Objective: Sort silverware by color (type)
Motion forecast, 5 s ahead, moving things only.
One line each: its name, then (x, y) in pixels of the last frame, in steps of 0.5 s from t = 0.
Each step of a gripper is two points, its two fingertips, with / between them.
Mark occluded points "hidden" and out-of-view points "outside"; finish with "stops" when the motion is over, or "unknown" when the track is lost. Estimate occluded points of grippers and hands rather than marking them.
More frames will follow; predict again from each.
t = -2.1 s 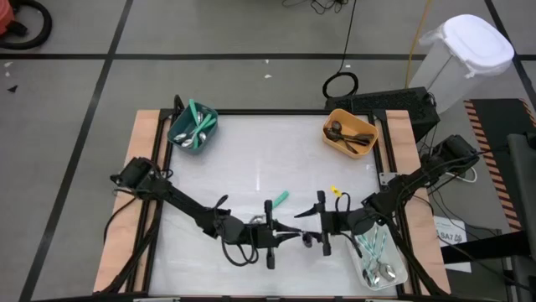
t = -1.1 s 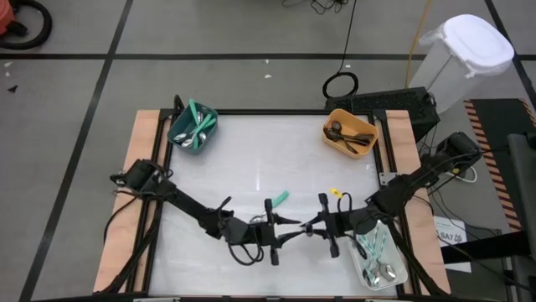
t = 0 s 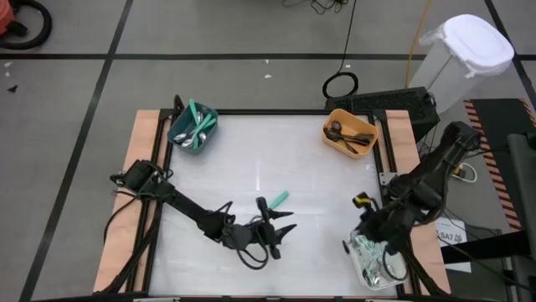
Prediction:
spoon with green and white striped handle: (356, 242) (369, 254) (375, 257) stops
robot's left gripper: (294, 213)/(297, 224) (292, 214)/(295, 225) (291, 209)/(295, 220) (290, 204)/(295, 214) (291, 202)/(295, 212) (287, 198)/(292, 207) (287, 198)/(292, 207) (285, 191)/(294, 206) (285, 190)/(295, 204) (285, 190)/(295, 204) (285, 186)/(295, 199)
robot's right gripper: (356, 233)/(355, 231) (379, 239)/(377, 237) (384, 230)/(382, 229) (377, 227)/(375, 228) (377, 229)/(373, 230) (382, 227)/(378, 227) (382, 246)/(378, 245) (375, 247)/(370, 239) (371, 248)/(368, 238) (364, 239)/(363, 230) (365, 234)/(365, 225)

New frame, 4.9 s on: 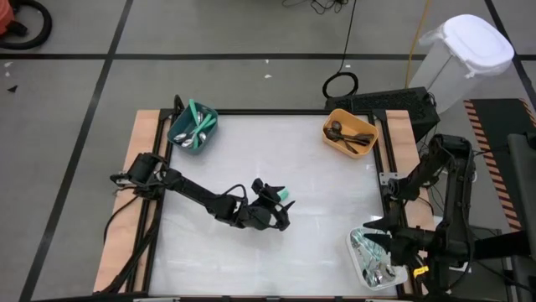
spoon with solid mint green handle: (270, 209) (270, 209) (270, 209) (270, 209) (270, 209) (270, 209) (268, 203) (261, 180) (249, 150) (224, 138) (198, 126)
robot's left gripper: (285, 187)/(295, 200) (285, 183)/(294, 197) (283, 184)/(292, 198) (281, 188)/(290, 201) (274, 198)/(283, 211) (269, 200)/(275, 208) (269, 198)/(270, 200) (265, 174)/(266, 176) (254, 144)/(255, 146) (231, 133)/(233, 135) (196, 123)/(198, 124)
robot's right gripper: (365, 235)/(364, 226) (365, 232)/(364, 223) (364, 218)/(363, 209) (364, 210)/(364, 204) (363, 203)/(363, 196) (363, 199)/(363, 193) (363, 199)/(363, 193) (363, 199)/(363, 193) (363, 199)/(363, 193) (364, 194)/(364, 193) (366, 182)/(366, 182)

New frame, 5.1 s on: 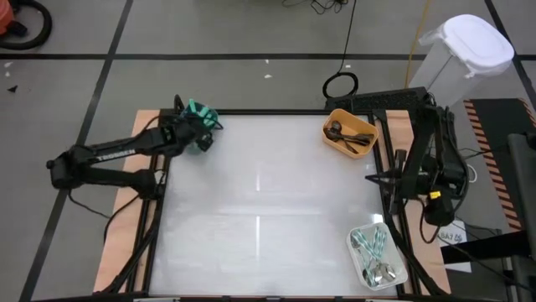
robot's left gripper: (195, 120)/(197, 121) (196, 119)/(198, 121) (196, 125)/(199, 128) (208, 124)/(215, 130) (224, 152)/(227, 157) (230, 163)/(232, 168) (226, 178)/(227, 183) (225, 189)/(225, 190) (228, 183)/(228, 183) (224, 179)/(224, 179) (213, 175)/(213, 175)
robot's right gripper: (366, 179)/(366, 179) (366, 177)/(366, 177) (366, 178)/(366, 178) (367, 171)/(367, 171) (370, 165)/(370, 165) (363, 186)/(363, 186) (353, 209)/(353, 209) (346, 227)/(346, 227) (334, 218)/(334, 218) (328, 200)/(328, 200) (337, 193)/(337, 193)

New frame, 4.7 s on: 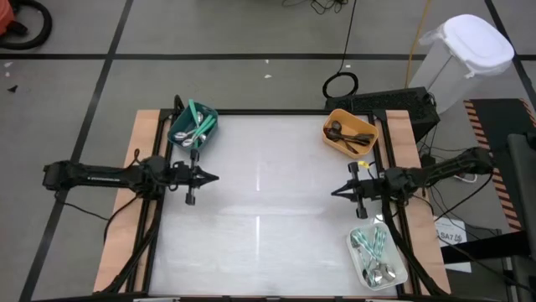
robot's right gripper: (331, 195)/(331, 195) (338, 192)/(338, 192) (336, 183)/(336, 183) stops

